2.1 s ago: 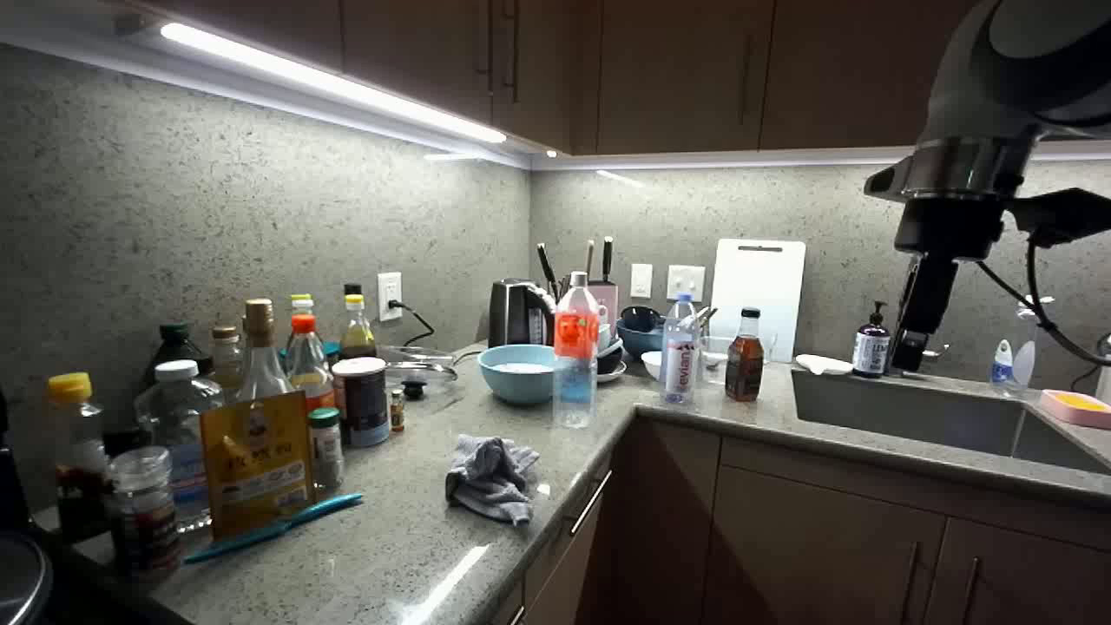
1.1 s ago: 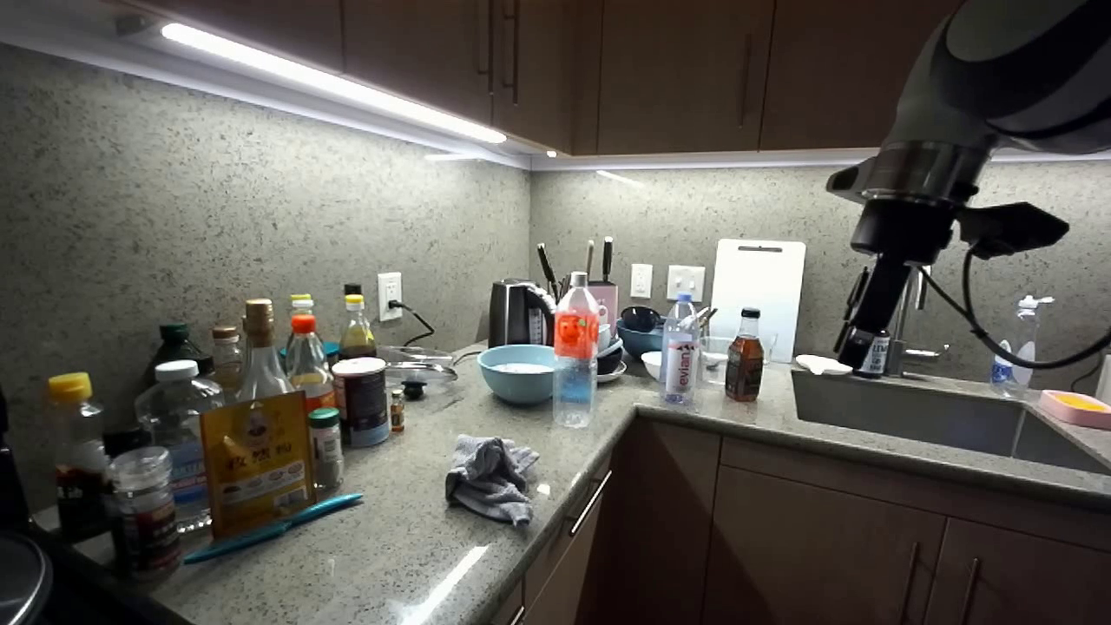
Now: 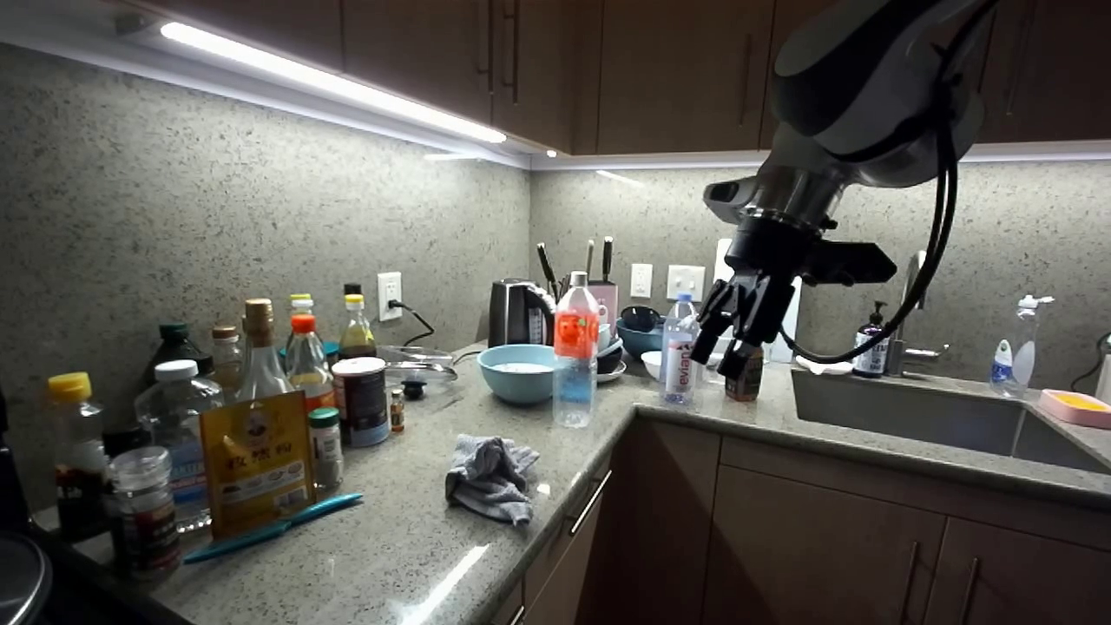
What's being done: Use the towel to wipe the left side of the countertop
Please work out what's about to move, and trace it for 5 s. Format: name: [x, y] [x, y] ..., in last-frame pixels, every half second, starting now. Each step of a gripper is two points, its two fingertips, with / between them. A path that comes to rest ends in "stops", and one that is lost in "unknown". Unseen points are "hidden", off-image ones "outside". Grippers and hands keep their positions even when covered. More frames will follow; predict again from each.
gripper: [700, 365]/[727, 378] [631, 348]/[638, 370] [570, 388]/[574, 414] [568, 434]/[579, 459] [551, 440]/[561, 468] [507, 446]/[515, 482] [494, 433]/[501, 475] [507, 442]/[517, 485] [517, 460]/[527, 503] [514, 465]/[522, 503] [496, 444]/[503, 485]

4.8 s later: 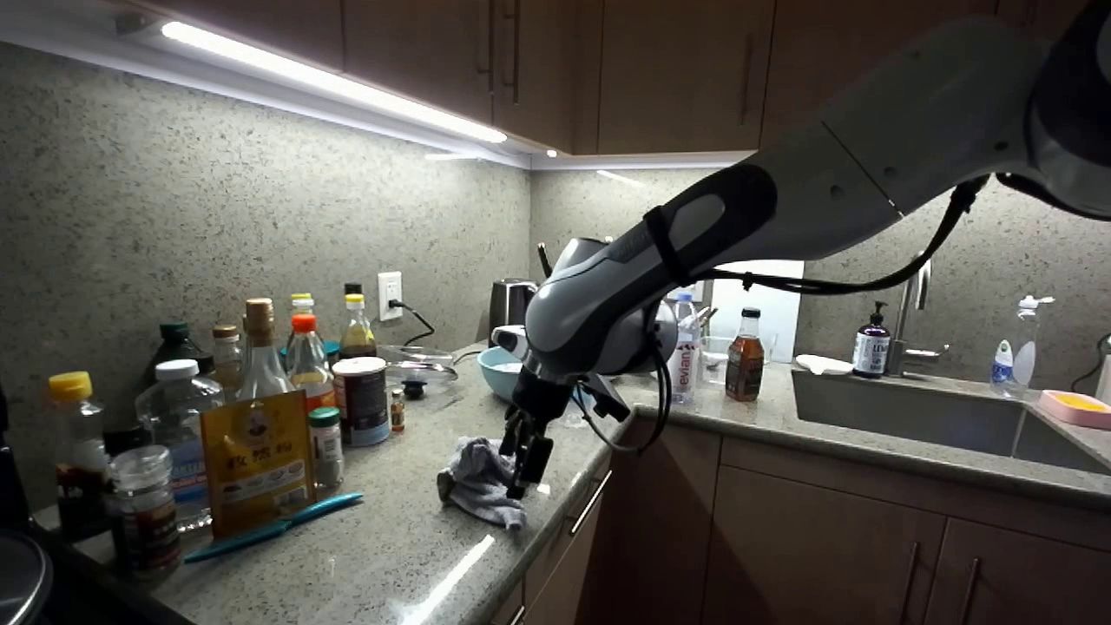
grey striped towel: [484, 481] [486, 481] [486, 481] [487, 481] [498, 482] [523, 483] [528, 498] [497, 542] [490, 564] [503, 533] [510, 493]
gripper: [507, 457]/[514, 496] [480, 434]/[487, 478] [477, 442]/[484, 486] [479, 461]/[483, 490] [490, 473]/[491, 481] [536, 478]/[536, 482] [526, 509]/[526, 513] [484, 547]/[486, 551] [500, 574]/[502, 576] [523, 547]/[526, 550] [518, 497]/[520, 501]

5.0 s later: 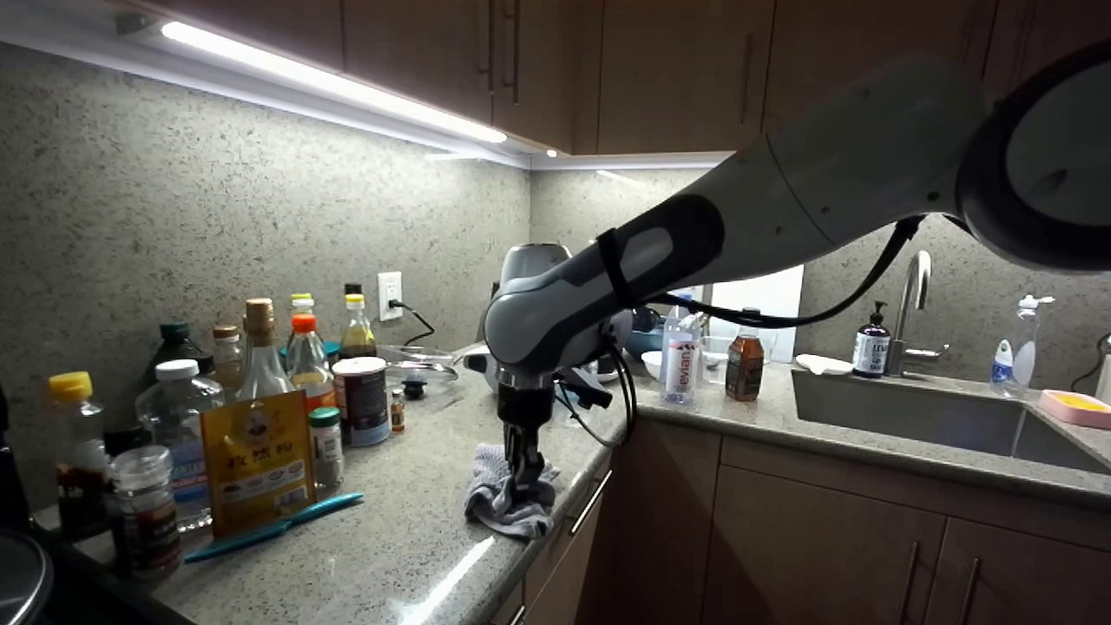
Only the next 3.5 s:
grey striped towel: [510, 493] [536, 460] [555, 451] [522, 469] [486, 500] [481, 520] [477, 539] [472, 557]
gripper: [518, 497]/[520, 501] [541, 462]/[542, 467] [558, 458]/[558, 463] [524, 476]/[524, 481] [489, 507]/[490, 511] [474, 549]/[478, 554] [480, 544]/[490, 552] [480, 545]/[490, 552]

